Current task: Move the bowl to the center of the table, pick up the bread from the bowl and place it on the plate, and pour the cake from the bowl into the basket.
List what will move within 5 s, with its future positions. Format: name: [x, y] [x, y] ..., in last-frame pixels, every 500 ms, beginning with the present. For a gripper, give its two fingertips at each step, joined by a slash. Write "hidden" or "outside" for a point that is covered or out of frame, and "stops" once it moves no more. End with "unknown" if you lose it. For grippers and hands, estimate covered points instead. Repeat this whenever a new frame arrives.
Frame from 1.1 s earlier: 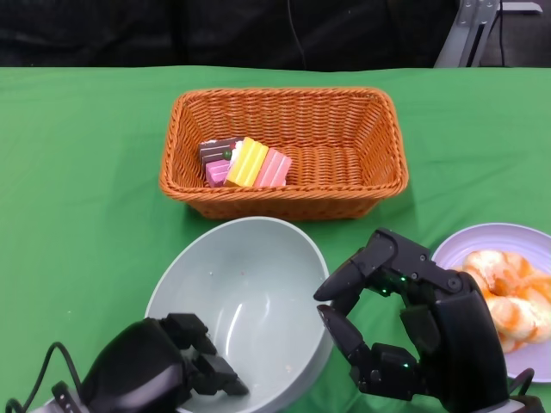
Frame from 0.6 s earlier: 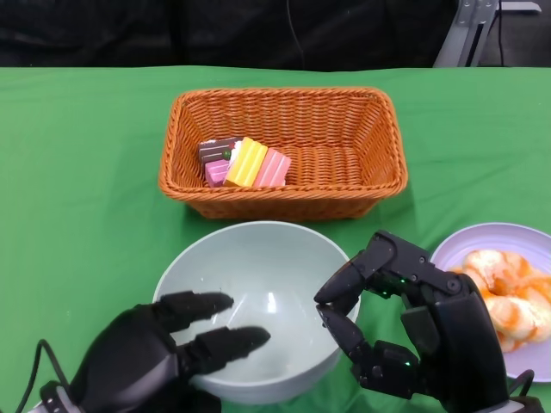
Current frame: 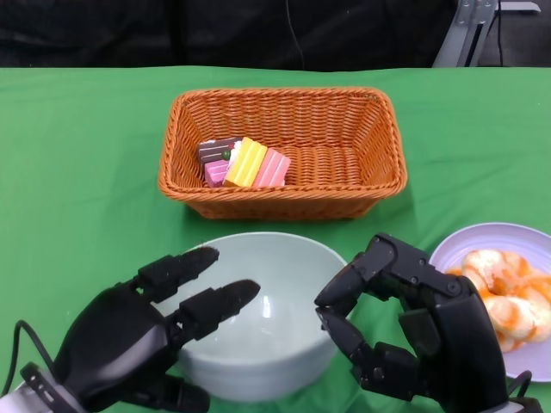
pale gray-blue bowl: [256, 316] [253, 325] [235, 316] [232, 300] [250, 298] [275, 306] [287, 311] stops
left black three-fingered gripper: [208, 402]/[259, 286] [206, 411]/[250, 317] [209, 398]/[242, 340] [219, 378]/[247, 341] [223, 382]/[256, 318] [221, 398]/[263, 285] [219, 410]/[267, 281] [223, 406]/[262, 274] [224, 340]/[251, 249] [225, 289]/[240, 233] [223, 299]/[232, 249]
right black three-fingered gripper: [318, 309]/[316, 302] [321, 307]/[317, 299] [323, 305]/[318, 297] [321, 306]/[315, 299] [318, 308]/[314, 301] [316, 309]/[313, 302] [319, 307]/[316, 300] [318, 309]/[316, 302] [320, 310]/[317, 303] [323, 311]/[321, 304] [335, 307]/[331, 299]

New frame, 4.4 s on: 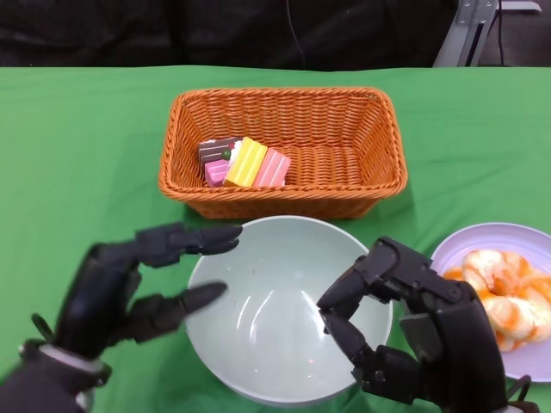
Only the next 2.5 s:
left black three-fingered gripper: [226, 286]/[242, 230] [223, 297]/[233, 246] [221, 307]/[225, 262] [238, 316]/[242, 273] [257, 311]/[257, 278] [250, 303]/[247, 269]
right black three-fingered gripper: [321, 311]/[319, 305] [332, 308]/[329, 300] [343, 305]/[339, 295] [387, 283]/[380, 269] [405, 268]/[399, 257] [400, 266]/[391, 255]

